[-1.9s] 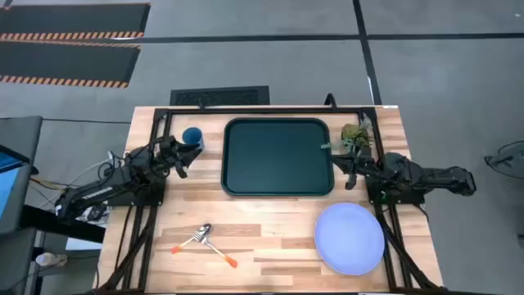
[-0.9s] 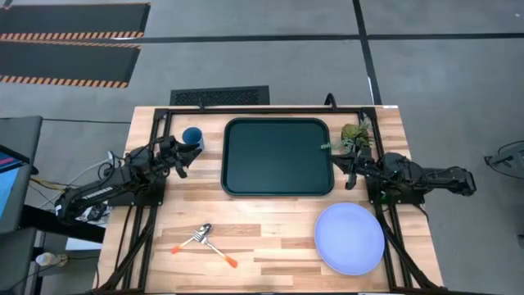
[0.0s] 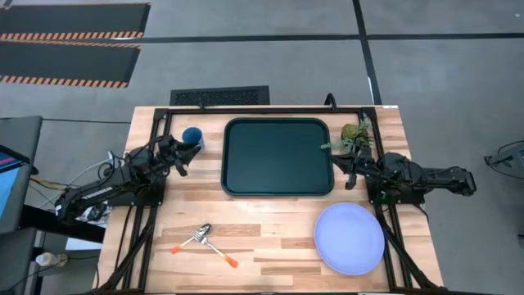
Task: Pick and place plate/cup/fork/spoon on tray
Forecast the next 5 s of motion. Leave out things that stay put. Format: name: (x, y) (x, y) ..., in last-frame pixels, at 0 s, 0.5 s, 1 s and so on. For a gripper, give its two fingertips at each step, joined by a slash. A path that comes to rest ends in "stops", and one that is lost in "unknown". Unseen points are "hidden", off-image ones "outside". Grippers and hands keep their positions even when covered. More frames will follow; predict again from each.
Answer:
blue cup: (194, 140) (194, 140) (194, 140) (194, 140) (194, 140) (194, 140) (194, 140) (203, 134) (212, 127) (220, 123) (227, 122)
robot's left gripper: (199, 143)/(201, 147) (199, 143)/(200, 145) (195, 137)/(194, 136) (186, 121)/(187, 121) (182, 116)/(194, 119) (182, 126)/(194, 132) (182, 133)/(190, 137) (191, 133)/(191, 133) (207, 122)/(207, 122) (215, 115)/(215, 115) (219, 112)/(219, 112)
robot's right gripper: (329, 157)/(329, 156) (329, 157)/(329, 156) (332, 151)/(332, 150) (349, 126)/(349, 125) (314, 121)/(320, 115) (301, 131)/(309, 122) (302, 130)/(309, 122) (301, 130)/(308, 122) (268, 131)/(275, 120) (234, 119)/(243, 108) (230, 122)/(239, 110)

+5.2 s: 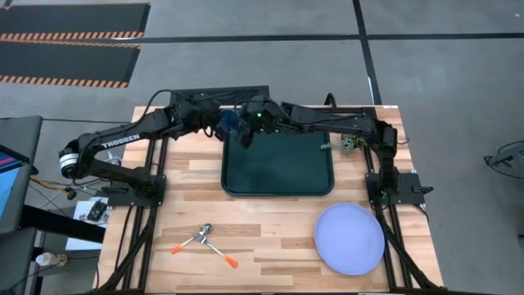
blue cup: (230, 122) (232, 124) (234, 126) (243, 128) (258, 131) (254, 134) (251, 135) (249, 134) (244, 131) stops
robot's left gripper: (224, 112)/(224, 112) (229, 116)/(229, 116) (235, 121)/(235, 122) (239, 123)/(239, 123) (216, 111)/(219, 113) (209, 117)/(216, 122) (206, 119)/(212, 124) (205, 118)/(212, 123) (205, 119)/(212, 123) (215, 128)/(221, 132) (219, 126)/(226, 130)
robot's right gripper: (234, 127)/(242, 116) (237, 126)/(244, 117) (243, 127)/(246, 123) (246, 128)/(247, 128) (269, 128)/(269, 128) (263, 128)/(263, 128) (260, 129)/(261, 129) (255, 130)/(259, 126) (246, 125)/(252, 119) (248, 127)/(253, 121) (255, 134)/(259, 128)

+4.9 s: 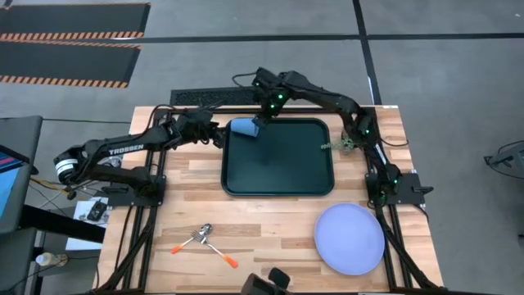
blue cup: (245, 127) (243, 129) (243, 130) (243, 130) (243, 130) (242, 130) (241, 132) (250, 135) (274, 132) (299, 130) (306, 130)
robot's right gripper: (258, 126)/(263, 120) (247, 139)/(251, 134) (249, 145)/(254, 140) (245, 140)/(248, 136) (256, 122)/(257, 117) (256, 134)/(255, 121) (252, 127)/(251, 121) (257, 124)/(257, 124) (307, 115)/(307, 115) (320, 123)/(320, 123) (318, 123)/(318, 123)

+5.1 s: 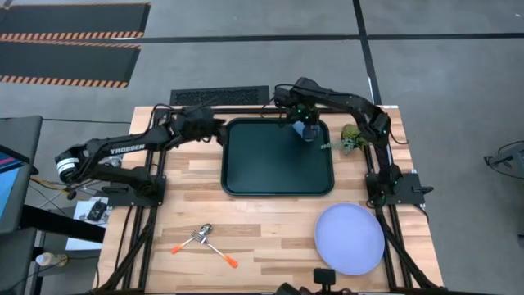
blue cup: (306, 130) (310, 142) (313, 141) (312, 140) (312, 138) (312, 135) stops
robot's left gripper: (228, 121)/(233, 124) (254, 134)/(257, 138) (259, 134)/(261, 138) (258, 131)/(261, 135) (256, 131)/(259, 135) (254, 130)/(258, 134) stops
robot's right gripper: (317, 123)/(317, 123) (311, 130)/(311, 130) (316, 141)/(318, 137) (316, 151)/(320, 143) (316, 145)/(322, 134) (317, 137)/(319, 134) (314, 139)/(315, 139) (308, 155)/(312, 147) (310, 145)/(313, 133) (316, 146)/(321, 134) (318, 142)/(323, 130)

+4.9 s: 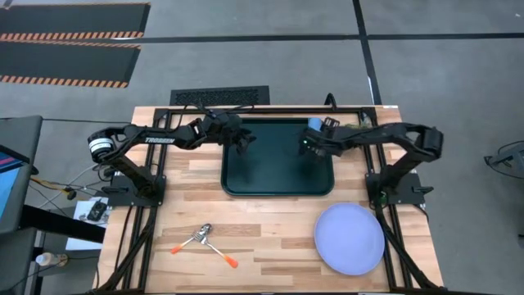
robot's right gripper: (318, 143)/(324, 131) (317, 138)/(318, 136) (328, 140)/(328, 140) (325, 136)/(325, 136) (323, 137)/(324, 134) (321, 136)/(324, 126) (314, 126)/(317, 118) (314, 123)/(318, 116) (318, 130)/(322, 125) (316, 133)/(318, 130) (324, 122)/(325, 121)

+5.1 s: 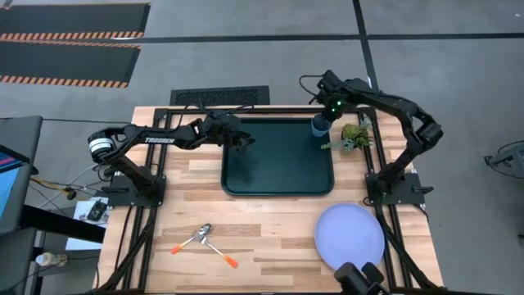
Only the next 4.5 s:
lavender plate: (350, 238) (350, 238) (350, 238) (350, 238) (350, 238) (350, 238) (348, 238) (341, 241) (315, 219) (300, 185)
robot's left gripper: (251, 135)/(255, 140) (251, 135)/(255, 139) (251, 135)/(255, 139) (252, 138)/(256, 143) (254, 141)/(258, 148) (256, 145)/(259, 153) stops
robot's right gripper: (325, 120)/(326, 120) (321, 122)/(323, 121) (319, 122)/(323, 119) (329, 114)/(337, 108) (348, 181)/(354, 173) (344, 205)/(349, 196) (342, 208)/(346, 198) (347, 209)/(347, 208) (334, 207)/(334, 207) (325, 166)/(325, 165)

